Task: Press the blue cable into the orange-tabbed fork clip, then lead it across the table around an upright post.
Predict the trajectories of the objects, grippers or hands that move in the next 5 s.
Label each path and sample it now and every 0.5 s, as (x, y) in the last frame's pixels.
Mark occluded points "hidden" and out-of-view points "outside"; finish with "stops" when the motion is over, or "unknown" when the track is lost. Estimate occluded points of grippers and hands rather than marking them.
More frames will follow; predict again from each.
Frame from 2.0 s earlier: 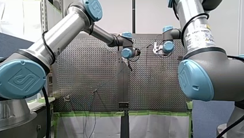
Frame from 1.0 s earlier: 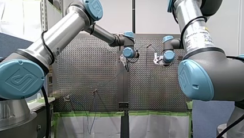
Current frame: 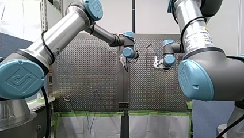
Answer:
blue cable: (107, 83) (107, 83) (118, 94) (126, 101) (124, 98) (123, 98) (124, 98) (124, 98) (124, 97) (126, 94) (127, 93)
robot's left gripper: (136, 55) (135, 56) (133, 57) (133, 57) (133, 59) (135, 62) (138, 63) (138, 61) (141, 57) (135, 58) (133, 59)
robot's right gripper: (166, 66) (166, 67) (167, 68) (168, 69) (168, 69) (167, 69) (167, 69) (167, 69) (168, 75) (172, 82) (175, 91)

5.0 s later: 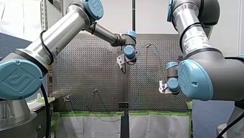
blue cable: (127, 93) (127, 92) (128, 92) (128, 92) (129, 91) (125, 112) (122, 124) (121, 123) (120, 122) stops
robot's left gripper: (133, 59) (132, 59) (132, 60) (130, 61) (130, 61) (129, 61) (129, 61) (132, 62) (137, 55) (138, 43) (143, 40)
robot's right gripper: (175, 91) (173, 95) (175, 95) (178, 97) (178, 103) (179, 114) (178, 112) (176, 104) (172, 93) (173, 90) (172, 94)

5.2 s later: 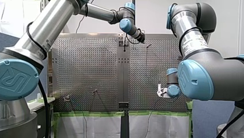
blue cable: (120, 122) (120, 122) (120, 122) (120, 121) (121, 118) (123, 114) (126, 110) (126, 108) (125, 106) stops
robot's left gripper: (144, 39) (140, 40) (138, 41) (137, 41) (136, 42) (137, 44) (138, 44) (140, 43) (146, 47) (147, 47) (147, 50)
robot's right gripper: (172, 94) (171, 94) (171, 94) (172, 93) (172, 81) (171, 66) (170, 55) (169, 49) (166, 44) (163, 43) (160, 43)

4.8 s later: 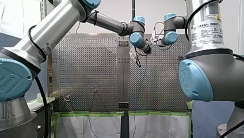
blue cable: (123, 106) (123, 105) (122, 105) (121, 103) (119, 101) (119, 98) (120, 98) (119, 100) (120, 99) (123, 96) (125, 93)
robot's left gripper: (149, 50) (145, 50) (145, 53) (142, 54) (140, 44) (139, 35) (139, 36) (140, 48) (138, 53) (134, 55) (132, 56)
robot's right gripper: (162, 43) (159, 43) (158, 43) (158, 43) (158, 42) (158, 33) (160, 34) (164, 42) (163, 58) (164, 70) (166, 83)

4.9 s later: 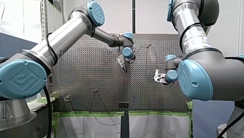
blue cable: (124, 94) (126, 90) (127, 87) (127, 85) (127, 84) stops
robot's left gripper: (133, 56) (132, 57) (131, 57) (130, 57) (130, 59) (130, 61) (130, 63) (131, 60) (132, 60) (135, 49) (140, 42)
robot's right gripper: (165, 81) (168, 91) (171, 100) (173, 109) (174, 122) stops

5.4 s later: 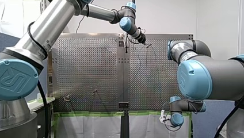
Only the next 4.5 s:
robot's left gripper: (145, 41) (142, 41) (138, 42) (136, 42) (135, 42) (135, 34) (134, 27) (135, 30) (136, 48) (135, 55)

